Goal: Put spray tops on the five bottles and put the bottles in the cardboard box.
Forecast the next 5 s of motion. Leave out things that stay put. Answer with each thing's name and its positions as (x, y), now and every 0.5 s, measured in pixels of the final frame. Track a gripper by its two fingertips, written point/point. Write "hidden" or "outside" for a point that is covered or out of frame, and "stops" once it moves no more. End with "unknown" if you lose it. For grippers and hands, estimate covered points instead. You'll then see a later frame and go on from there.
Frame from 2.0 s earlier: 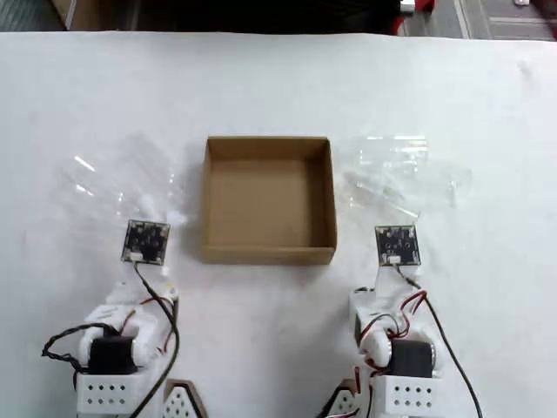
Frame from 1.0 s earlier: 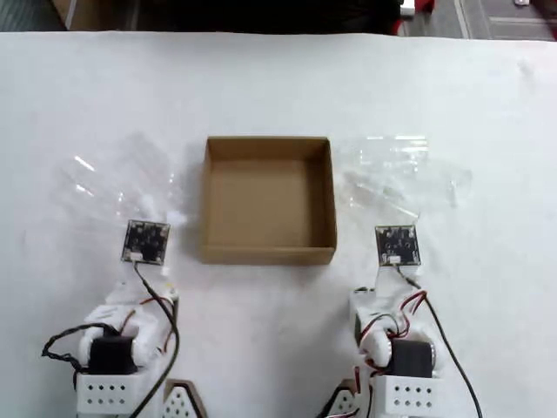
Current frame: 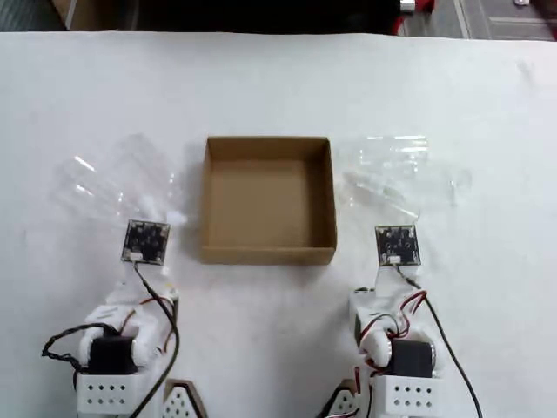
left gripper: (148, 279)/(157, 280) (148, 279)/(157, 280) (148, 279)/(157, 280) (148, 279)/(157, 280) (148, 279)/(157, 280) (148, 279)/(157, 280) (148, 279)/(157, 280) (148, 279)/(157, 280) (148, 274)/(156, 275) (147, 262)/(156, 263) (148, 255)/(157, 255)
right gripper: (365, 287)/(372, 288) (365, 287)/(372, 288) (365, 287)/(372, 288) (365, 287)/(372, 288) (365, 287)/(372, 288) (365, 287)/(372, 288) (366, 269)/(375, 270) (367, 269)/(375, 270) (366, 275)/(374, 276) (366, 271)/(374, 272) (365, 278)/(373, 280)

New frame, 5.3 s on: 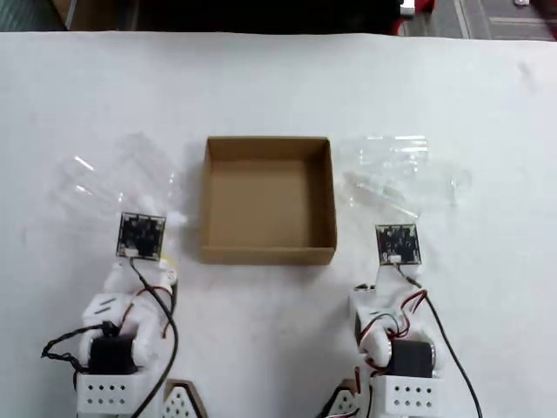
left gripper: (148, 251)/(158, 252) (130, 249)/(139, 249) (111, 248)/(121, 247) (97, 246)/(106, 245) (97, 246)/(106, 245) (98, 247)/(107, 245) (104, 246)/(113, 245) (112, 237)/(121, 239) (116, 231)/(123, 236) (111, 230)/(118, 236) (106, 229)/(112, 236)

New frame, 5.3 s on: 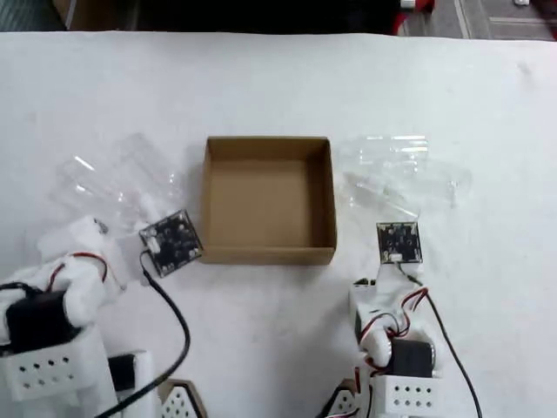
left gripper: (104, 228)/(109, 236) (114, 193)/(133, 198) (124, 158)/(158, 160) (151, 156)/(180, 163) (151, 154)/(178, 177) (129, 143)/(145, 172) (135, 149)/(148, 182) (147, 161)/(161, 197) (159, 160)/(172, 198) (169, 144)/(183, 179) (171, 135)/(186, 169)
right gripper: (366, 279)/(373, 280) (341, 245)/(348, 244) (316, 211)/(324, 208) (323, 204)/(331, 200) (329, 203)/(337, 199) (329, 202)/(337, 198) (329, 200)/(337, 197) stops

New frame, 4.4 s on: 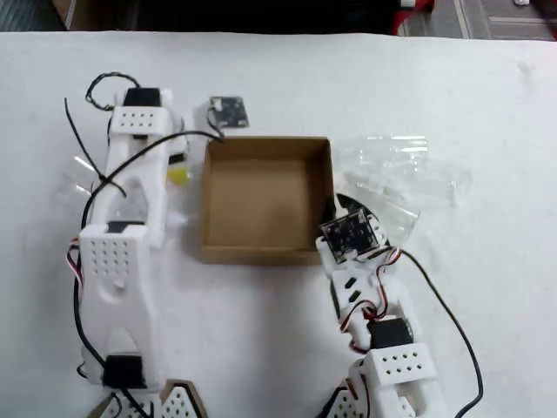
clear plastic bottle: (150, 169) (148, 167) (144, 165) (144, 165) (143, 165) (142, 164) (140, 162) (151, 156) (181, 144) (211, 149) (217, 146)
left gripper: (168, 147)/(183, 182) (171, 132)/(185, 165) (172, 147)/(186, 184) (171, 148)/(184, 184) (169, 149)/(182, 184) (168, 150)/(180, 182) (170, 153)/(179, 177) (184, 141)/(195, 161) (218, 107)/(235, 123) (232, 94)/(253, 104) (222, 72)/(249, 78)

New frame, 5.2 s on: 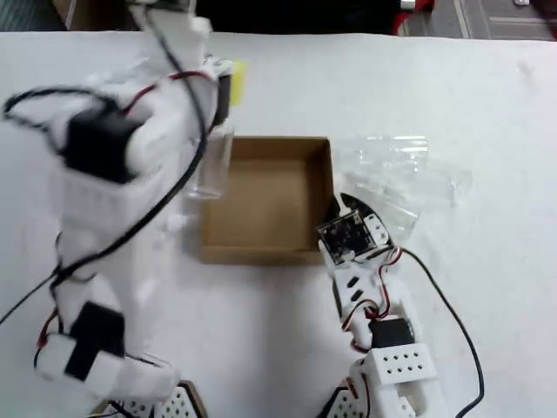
clear plastic bottle: (213, 142) (189, 173) (185, 194) (197, 179) (215, 160) (224, 152) (222, 157) (227, 156) (228, 158) stops
left gripper: (211, 61)/(241, 66) (186, 85)/(219, 89) (182, 111)/(212, 115) (185, 108)/(211, 112) (207, 98)/(230, 102) (218, 99)/(239, 102) (216, 110)/(235, 112) (223, 110)/(242, 113) (221, 111)/(247, 114) (218, 111)/(254, 115) (172, 128)/(214, 127)

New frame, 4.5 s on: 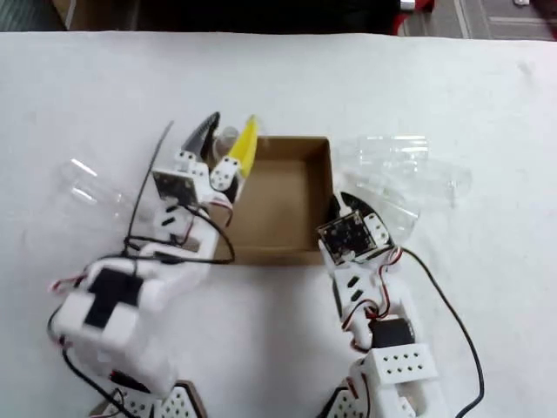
left gripper: (218, 111)/(254, 115) (172, 128)/(214, 127) (125, 144)/(173, 139) (135, 194)/(182, 199) (136, 200)/(182, 206) (112, 197)/(158, 195) (63, 206)/(103, 186) (65, 200)/(96, 233) (80, 188)/(102, 222) (92, 183)/(107, 220) (104, 178)/(112, 219)

